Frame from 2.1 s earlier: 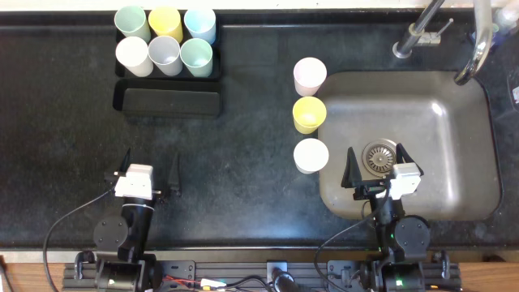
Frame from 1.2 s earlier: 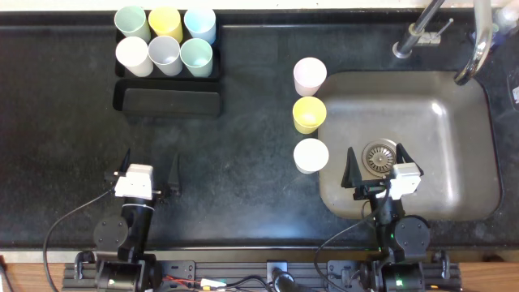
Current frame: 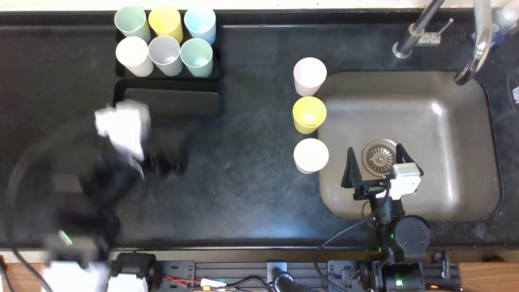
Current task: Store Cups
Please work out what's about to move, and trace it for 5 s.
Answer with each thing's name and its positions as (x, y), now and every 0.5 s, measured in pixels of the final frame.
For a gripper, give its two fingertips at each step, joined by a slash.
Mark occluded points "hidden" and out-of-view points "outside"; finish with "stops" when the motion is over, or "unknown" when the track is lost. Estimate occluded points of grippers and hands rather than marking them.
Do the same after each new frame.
pink cup: (310, 76) (310, 76) (310, 76) (310, 76) (276, 75) (191, 72) (105, 68) (115, 75) (125, 81) (129, 84) (131, 88)
robot's left gripper: (149, 110)/(190, 124) (269, 23)/(314, 31) (270, 60)/(310, 58) (267, 66)/(305, 61) (277, 68)/(298, 65) (275, 56)/(275, 56) (87, 78)/(88, 77) (93, 90)/(93, 89) (107, 90)/(108, 89) (111, 91)/(111, 91) (114, 96)/(115, 95)

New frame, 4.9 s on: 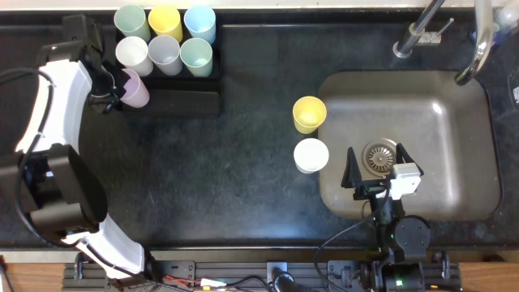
yellow cup: (309, 114) (309, 114) (309, 114) hidden (309, 114) (307, 114) (281, 109) (199, 86) (154, 80) (161, 83) (163, 87)
robot's left gripper: (115, 96)/(115, 95) (104, 112)/(126, 81) (208, 69)/(252, 58) (276, 108)/(318, 101) (268, 119)/(305, 105) (272, 128)/(307, 115) (278, 107)/(279, 107) (174, 93)/(174, 92) (143, 91)/(143, 90) (151, 92)/(151, 92) (152, 96)/(152, 95)

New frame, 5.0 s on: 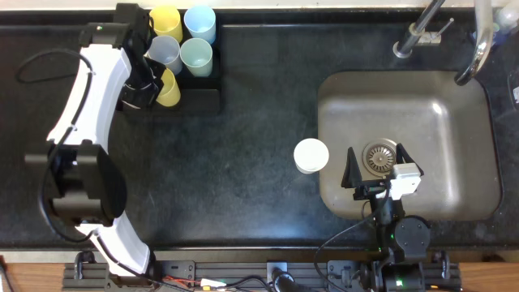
robot's left gripper: (152, 96)/(152, 95) (149, 106)/(156, 90) (144, 114)/(161, 79) (100, 142)/(147, 124) (125, 133)/(171, 139) (134, 146)/(178, 153) stops
robot's right gripper: (352, 148)/(396, 144) (352, 148)/(396, 144) (352, 148)/(396, 144) (352, 148)/(396, 144) (352, 148)/(396, 144) (352, 148)/(396, 144) (352, 148)/(396, 144) (352, 148)/(396, 144) (361, 149)/(410, 145) (323, 154)/(362, 138) (318, 156)/(352, 138)

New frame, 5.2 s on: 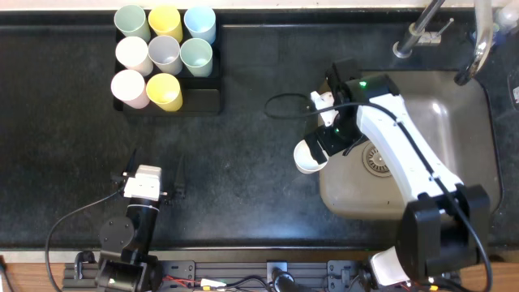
white cup: (311, 156) (291, 114) (260, 81) (212, 83) (207, 87) (205, 93) stops
robot's right gripper: (317, 156)/(350, 138) (327, 150)/(327, 150) (271, 60)/(272, 59) (226, 75)/(226, 74) (221, 79)/(221, 79) (219, 86)/(219, 86) (221, 88)/(221, 88) (208, 101)/(232, 72) (237, 56)/(272, 31) (387, 66)/(447, 63) (373, 107)/(424, 112)

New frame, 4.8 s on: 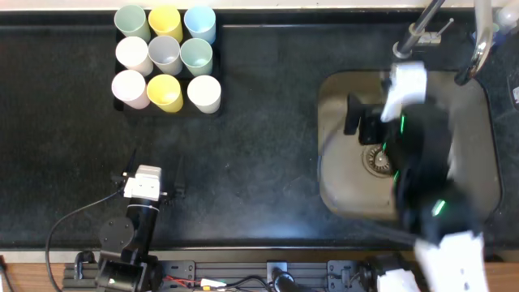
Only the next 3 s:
robot's right gripper: (353, 95)/(404, 91) (371, 131)/(417, 139) (381, 143)/(425, 154) (391, 142)/(436, 155) (394, 142)/(439, 156) (399, 142)/(444, 158) (382, 141)/(427, 151)

